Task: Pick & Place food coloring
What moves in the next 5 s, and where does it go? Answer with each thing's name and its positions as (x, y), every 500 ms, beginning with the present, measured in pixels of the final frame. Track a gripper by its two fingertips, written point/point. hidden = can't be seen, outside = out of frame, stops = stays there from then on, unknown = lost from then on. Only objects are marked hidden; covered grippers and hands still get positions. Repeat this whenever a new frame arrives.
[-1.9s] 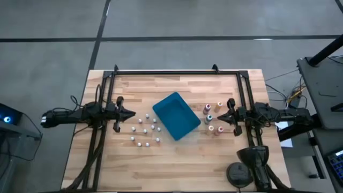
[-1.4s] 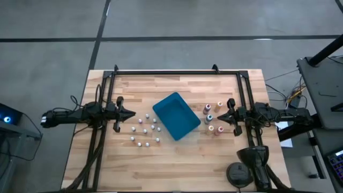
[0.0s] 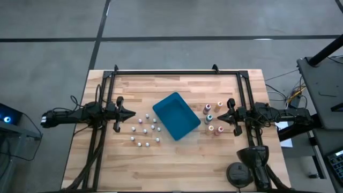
robot's right gripper: (217, 118)/(217, 118) (217, 118)/(217, 118) (217, 118)/(217, 118) (217, 118)/(217, 118) (217, 118)/(217, 118) (217, 118)/(217, 118) (217, 118)/(217, 118) (223, 113)/(223, 113) (249, 97)/(249, 97) (291, 82)/(291, 82) (335, 62)/(335, 62)

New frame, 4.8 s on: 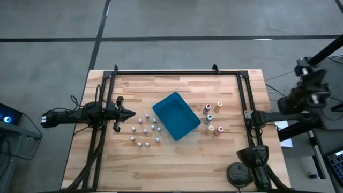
robot's right gripper: (325, 70)/(325, 70) (332, 49)/(332, 49) (296, 45)/(296, 45) (256, 65)/(256, 65) (241, 77)/(241, 77) (236, 79)/(236, 79) (232, 84)/(232, 84) (230, 88)/(230, 88) (234, 90)/(234, 90) (233, 88)/(233, 88) (231, 86)/(231, 86)

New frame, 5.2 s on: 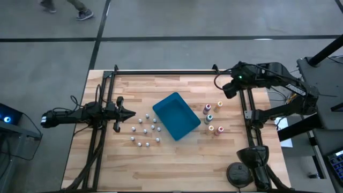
robot's right gripper: (231, 84)/(231, 84) (233, 85)/(233, 85) (232, 89)/(232, 89) (231, 98)/(232, 94) (225, 101)/(225, 95) (223, 105)/(222, 99) (222, 107)/(220, 101) (220, 107)/(218, 100) (219, 109)/(218, 102) stops

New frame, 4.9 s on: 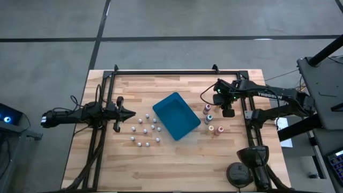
yellow food coloring bottle: (218, 107) (215, 102) (210, 93) (201, 87) (193, 85) (187, 86) (181, 86) (175, 87) (175, 89) (175, 91) (176, 96)
robot's right gripper: (219, 107)/(218, 103) (218, 104)/(217, 100) (214, 91)/(214, 87) (204, 84)/(204, 81) (195, 84)/(195, 81) (189, 84)/(190, 80) (184, 83)/(184, 80) (176, 86)/(176, 83) (176, 87)/(176, 84) (176, 89)/(177, 86) (177, 94)/(177, 91)

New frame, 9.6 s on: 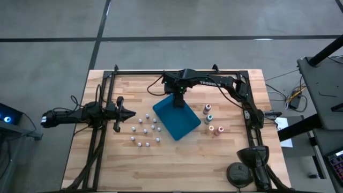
robot's right gripper: (176, 97)/(176, 94) (176, 97)/(176, 94) (175, 99)/(175, 96) (171, 100)/(170, 96) (169, 101)/(169, 98) (170, 101)/(170, 98) (170, 100)/(170, 97) (170, 100)/(170, 97) (172, 100)/(172, 97) (174, 98)/(173, 95) (175, 96)/(175, 93)

